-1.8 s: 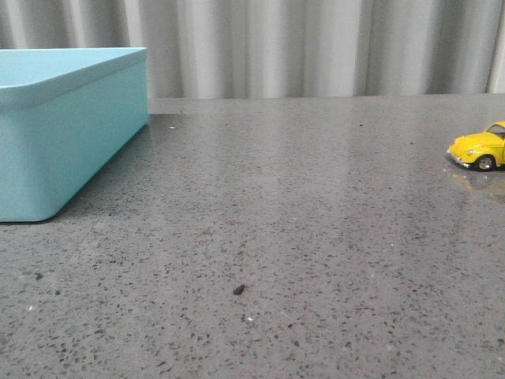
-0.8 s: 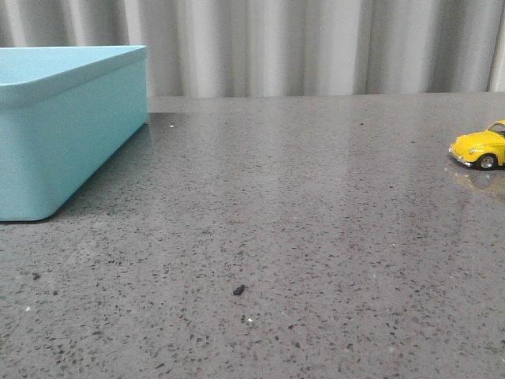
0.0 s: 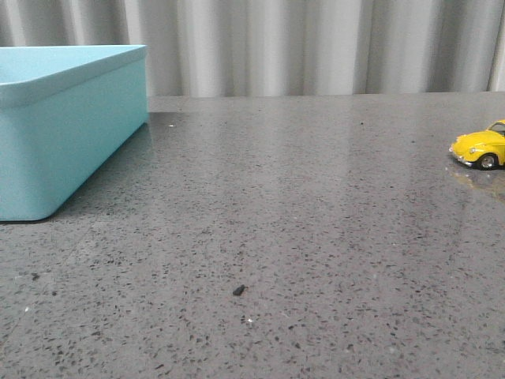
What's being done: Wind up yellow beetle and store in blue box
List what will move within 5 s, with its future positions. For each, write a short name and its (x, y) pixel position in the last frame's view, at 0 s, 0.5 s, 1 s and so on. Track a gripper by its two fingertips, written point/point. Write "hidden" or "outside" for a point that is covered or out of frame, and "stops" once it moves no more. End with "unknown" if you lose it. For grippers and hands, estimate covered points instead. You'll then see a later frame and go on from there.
robot's right gripper: outside outside outside outside outside (462, 63)/(463, 63) (458, 86)/(458, 86) (458, 86)/(458, 86) (458, 86)/(458, 86) (458, 86)/(458, 86) (460, 107)/(460, 107)

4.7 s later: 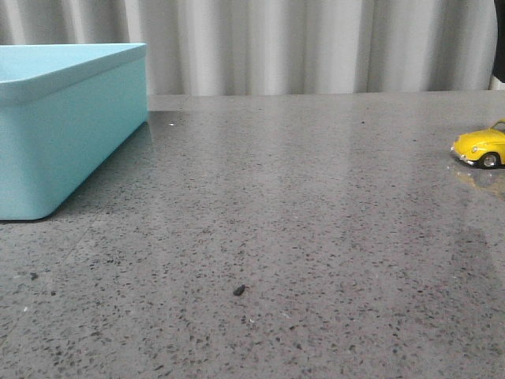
yellow toy beetle car: (484, 148) (484, 148) (484, 148) (485, 148) (488, 148) hidden hidden (306, 147) (257, 147) (176, 148) (160, 148)
robot's right gripper: (460, 87)/(460, 87) (459, 110)/(459, 110) (463, 120)/(463, 120) (469, 122)/(469, 122) (482, 124)/(482, 124) outside outside outside outside outside outside

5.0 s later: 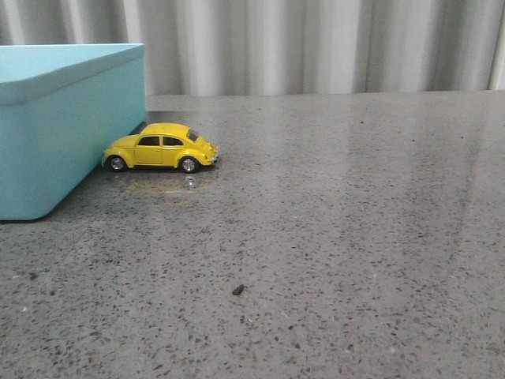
yellow toy beetle car: (160, 148) (160, 148) (160, 148) (160, 148) (160, 148) (161, 149) (160, 149) (190, 74) hidden hidden (22, 17)
robot's left gripper: outside outside (162, 28)/(172, 51) (166, 108)/(168, 136) (180, 126)/(181, 156) (187, 134)/(188, 156) (188, 134)/(189, 152) (210, 60)/(214, 72) outside outside (46, 4)/(57, 9)

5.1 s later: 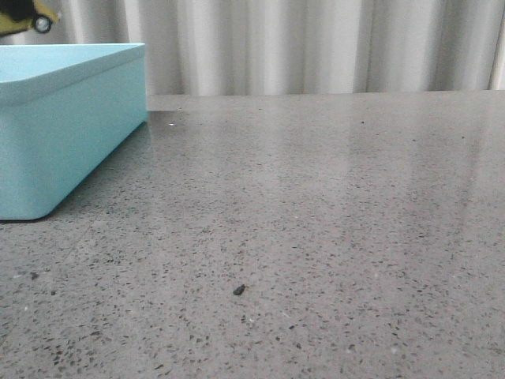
yellow toy beetle car: (22, 17) (11, 67) hidden hidden hidden hidden hidden hidden hidden hidden hidden
robot's left gripper: (37, 22)/(48, 26) (15, 71)/(28, 73) (32, 116)/(46, 117) (35, 126)/(49, 127) (32, 128)/(47, 129) (31, 124)/(49, 125) (29, 114)/(54, 114) outside outside outside outside

